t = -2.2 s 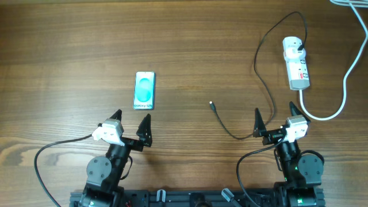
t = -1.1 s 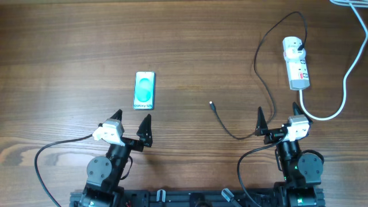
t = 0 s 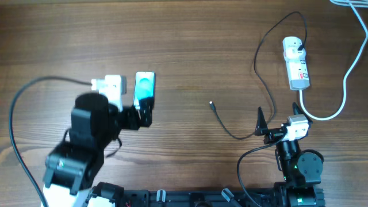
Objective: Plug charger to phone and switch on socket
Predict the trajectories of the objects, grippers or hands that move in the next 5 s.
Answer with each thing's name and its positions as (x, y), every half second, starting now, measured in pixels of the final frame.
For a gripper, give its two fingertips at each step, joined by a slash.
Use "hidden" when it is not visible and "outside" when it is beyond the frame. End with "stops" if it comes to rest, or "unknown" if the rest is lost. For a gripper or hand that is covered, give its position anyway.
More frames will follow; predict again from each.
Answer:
blue-screen smartphone: (144, 90) (144, 90) (144, 90) (144, 90) (144, 90) (141, 87) (146, 91) (156, 108) (162, 122) (164, 110) (152, 98)
robot's left gripper: (122, 97)/(152, 99) (131, 75)/(161, 79) (135, 78)/(162, 78) (130, 88)/(155, 86) (132, 91)/(154, 91) (135, 91)/(150, 91) (137, 79)/(154, 77) (144, 109)/(159, 101) (158, 130)/(171, 118) (160, 118)/(172, 107) (145, 101)/(160, 93)

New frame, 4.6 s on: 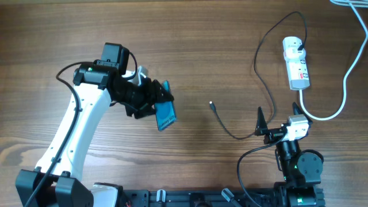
blue-screen smartphone: (164, 106) (149, 96) (150, 92) (152, 89) (153, 87) (155, 87) (157, 87) (158, 88) (159, 92) (144, 96) (142, 100)
robot's left gripper: (159, 111)/(172, 101) (145, 100)/(159, 91) (145, 93)/(159, 85) (147, 95)/(159, 82) (153, 94)/(161, 79) (153, 93)/(161, 77) (153, 93)/(162, 77) (152, 93)/(162, 76) (147, 93)/(165, 71) (100, 136)/(119, 112) (134, 111)/(135, 93)
robot's right gripper: (260, 108)/(292, 104) (259, 107)/(272, 108) (238, 122)/(242, 122) (222, 109)/(231, 106) (166, 94)/(180, 90) (159, 92)/(169, 90) (159, 89)/(163, 88) (161, 89)/(162, 89) (164, 93)/(164, 93) (154, 96)/(154, 97) (153, 102)/(153, 103)

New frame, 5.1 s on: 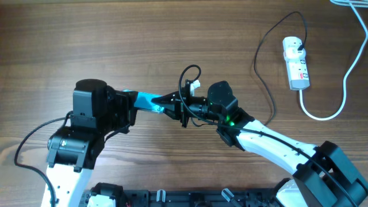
blue-screen smartphone: (143, 101) (139, 100) (135, 99) (135, 105) (135, 110) (135, 110) (143, 103) (167, 82) (172, 78) stops
black charger cable: (262, 81) (262, 81) (262, 81) (262, 81) (262, 81) (262, 81) (261, 83) (248, 87) (244, 86) stops
robot's left gripper: (136, 105)/(137, 93) (137, 97)/(137, 97) (131, 97)/(131, 96) (130, 106)/(130, 105) (132, 106)/(132, 106) (132, 107)/(133, 106) (138, 101)/(138, 100) (164, 70)/(164, 70) (168, 73)/(168, 72) stops
robot's right gripper: (153, 102)/(153, 103) (153, 97)/(154, 101) (158, 97)/(165, 123) (210, 103)/(231, 100) (210, 109)/(218, 106) (214, 115)/(219, 113) (212, 119)/(213, 119) (204, 135)/(204, 135) (192, 122)/(192, 122) stops

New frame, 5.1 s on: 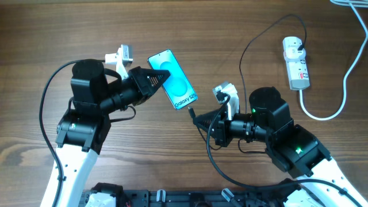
blue-screen smartphone: (173, 79) (173, 79) (173, 79) (172, 81) (173, 81) (173, 80) (173, 80) (173, 80) (173, 81) (167, 71) (167, 71)
robot's left gripper: (168, 74)/(168, 74) (168, 74)/(168, 74) (168, 74)/(168, 74) (168, 75)/(168, 74) (169, 75)/(169, 75) (169, 74)/(169, 74) (169, 74)/(169, 74) (169, 74)/(169, 74) (170, 75)/(170, 75) (163, 66)/(163, 66) (163, 66)/(163, 66)
robot's right gripper: (195, 121)/(195, 121) (194, 119)/(194, 119) (194, 120)/(194, 120) (193, 121)/(194, 121) (207, 124)/(207, 124) (195, 123)/(195, 123) (186, 129)/(186, 128) (191, 126)/(191, 126) (190, 123)/(190, 123) (186, 118)/(187, 118) (181, 114)/(181, 114)

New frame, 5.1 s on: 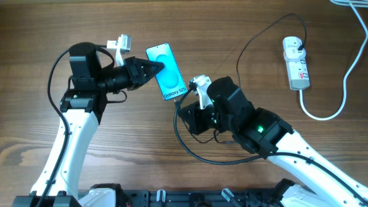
blue-screen smartphone: (167, 71) (167, 71) (167, 72) (167, 72) (166, 72) (165, 70) (163, 69) (164, 70) (167, 73) (175, 76) (175, 74)
robot's left gripper: (163, 66)/(163, 66) (163, 66)/(163, 66) (163, 67)/(163, 67) (163, 67)/(163, 67) (163, 67)/(163, 67) (163, 67)/(163, 66) (160, 64)/(160, 64) (163, 69)/(163, 69) (166, 73)/(166, 73) (173, 74)/(173, 74) (173, 71)/(173, 71)
robot's right gripper: (180, 113)/(180, 113) (180, 113)/(180, 113) (182, 111)/(183, 111) (180, 113)/(180, 112) (181, 112)/(181, 112) (180, 109)/(181, 109) (176, 104)/(176, 104) (176, 106)/(176, 106) (177, 101)/(177, 101) (182, 108)/(187, 106) (181, 113)/(183, 112)

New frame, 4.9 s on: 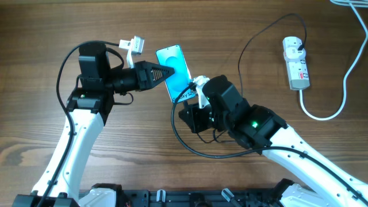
blue-screen smartphone: (175, 74) (173, 73) (172, 74) (171, 74) (171, 71) (175, 85) (175, 88) (176, 90) (172, 93) (176, 98) (186, 94)
black charger cable: (241, 80) (240, 80) (239, 80) (239, 80) (240, 79) (237, 82) (237, 82) (237, 82) (237, 82) (240, 83) (248, 83)
robot's left gripper: (173, 71)/(173, 71) (171, 71)/(171, 71) (170, 74)/(170, 74) (169, 71)/(169, 71) (169, 69)/(169, 69) (172, 82)/(172, 82) (171, 87)/(171, 87) (175, 87)/(175, 87) (170, 90)/(170, 90) (173, 95)/(175, 95) (172, 94)/(172, 94)
robot's right gripper: (181, 114)/(185, 113) (179, 112)/(180, 111) (176, 112)/(178, 112) (177, 112)/(179, 112) (176, 116)/(184, 114) (210, 133)/(233, 116) (222, 141)/(249, 129) (206, 135)/(236, 133) (200, 147)/(230, 146) (199, 146)/(228, 145) (198, 145)/(227, 144)

